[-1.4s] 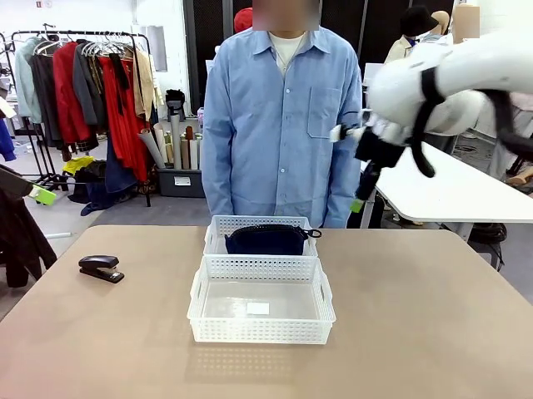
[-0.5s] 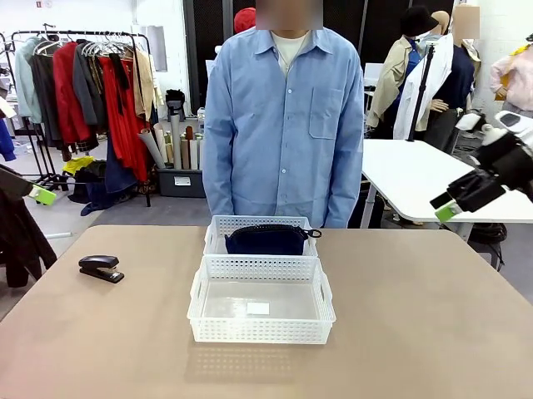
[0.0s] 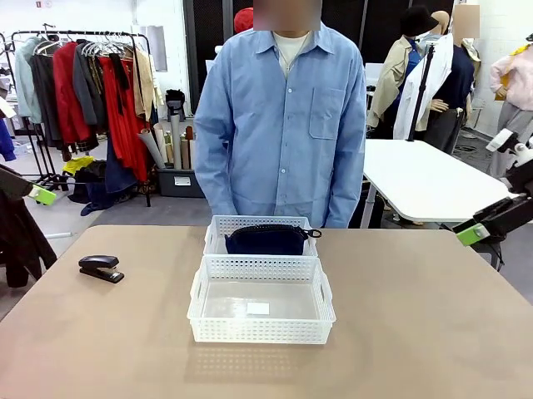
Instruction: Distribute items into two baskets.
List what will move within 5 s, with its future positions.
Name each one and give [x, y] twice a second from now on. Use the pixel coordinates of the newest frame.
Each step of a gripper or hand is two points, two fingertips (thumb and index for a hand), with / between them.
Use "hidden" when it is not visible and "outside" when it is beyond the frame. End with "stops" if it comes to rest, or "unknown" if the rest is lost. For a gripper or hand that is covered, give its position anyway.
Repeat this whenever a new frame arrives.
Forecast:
human hand: outside outside [163, 190]/[127, 191] [163, 200]/[126, 206] [161, 208]/[123, 218] [160, 210]/[123, 221] [161, 211]/[124, 221] [162, 210]/[125, 220] [165, 207]/[128, 218] stops
robot's left gripper: [51, 200]/[41, 191] [51, 200]/[41, 191] [51, 200]/[41, 191] [51, 200]/[41, 191] [51, 200]/[41, 191] [51, 200]/[41, 191] [72, 187]/[57, 187] [82, 190]/[56, 194] [102, 195]/[68, 206] [108, 203]/[70, 214] [110, 208]/[74, 221]
robot's right gripper: [455, 234]/[459, 239] [468, 244]/[466, 239] stops

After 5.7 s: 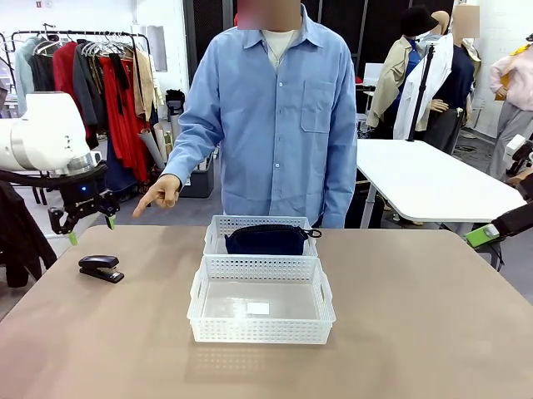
black stapler: [101, 268] [101, 268] [101, 268] [101, 268] [101, 268] [101, 268] [101, 268] [101, 270] [102, 270] [84, 251] [64, 232]
human hand: [170, 206]/[134, 216] [171, 208]/[136, 219] [172, 208]/[137, 219] [223, 214]/[216, 215] outside outside outside outside outside outside outside
robot's left gripper: [111, 230]/[75, 244] [120, 245]/[86, 260] [120, 253]/[87, 269] [120, 256]/[87, 272] [121, 257]/[88, 273] [120, 257]/[88, 273] [115, 265]/[92, 276] [108, 269]/[98, 274] [108, 269]/[98, 273] [100, 251]/[91, 253] [70, 231]/[61, 231]

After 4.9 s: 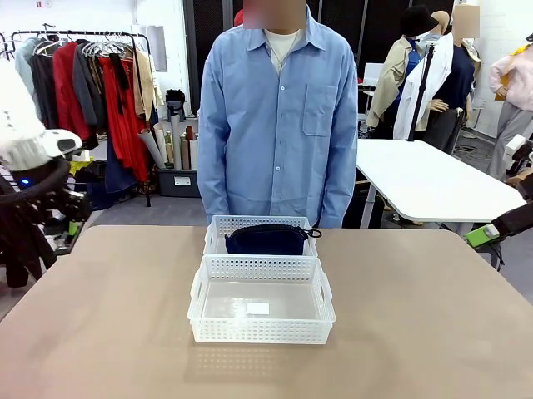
black stapler: [65, 233] [62, 230] [59, 227] [58, 227] [58, 226] [58, 226] [58, 226] [58, 226] [73, 224] [117, 225] [164, 229]
robot's left gripper: [76, 235]/[66, 236] [67, 222]/[58, 221] [69, 227]/[61, 226] [69, 226]/[60, 225] [69, 226]/[60, 225] [69, 226]/[60, 225] [69, 226]/[60, 225] [69, 226]/[60, 225] [82, 226]/[73, 225] [123, 228]/[116, 225] [169, 238]/[165, 233]

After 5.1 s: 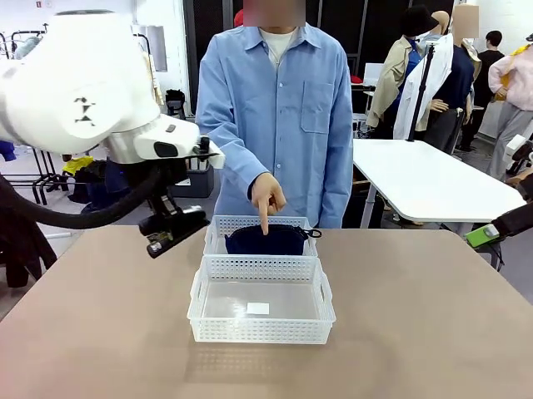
black stapler: [173, 230] [211, 239] [232, 252] [242, 265] [252, 278] [260, 296] [265, 308] [265, 316] [264, 321] stops
robot's left gripper: [178, 239]/[173, 233] [214, 245]/[211, 238] [235, 267]/[234, 260] [242, 276]/[241, 269] [251, 289]/[250, 282] [258, 308]/[257, 301] [263, 321]/[262, 314] [265, 322]/[264, 315] [263, 323]/[261, 303] [259, 292]/[254, 264] [250, 280]/[246, 252]

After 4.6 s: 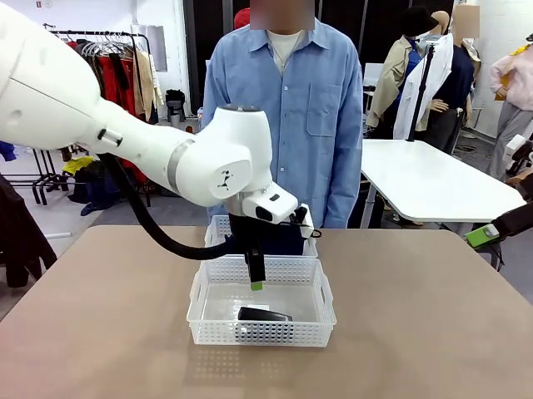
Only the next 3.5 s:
robot's left gripper: [256, 287]/[252, 258] [251, 281]/[246, 252] [252, 284]/[248, 255] [253, 283]/[248, 254] [195, 249]/[185, 224] [114, 242]/[95, 224] [77, 225]/[53, 216] [65, 222]/[40, 216]

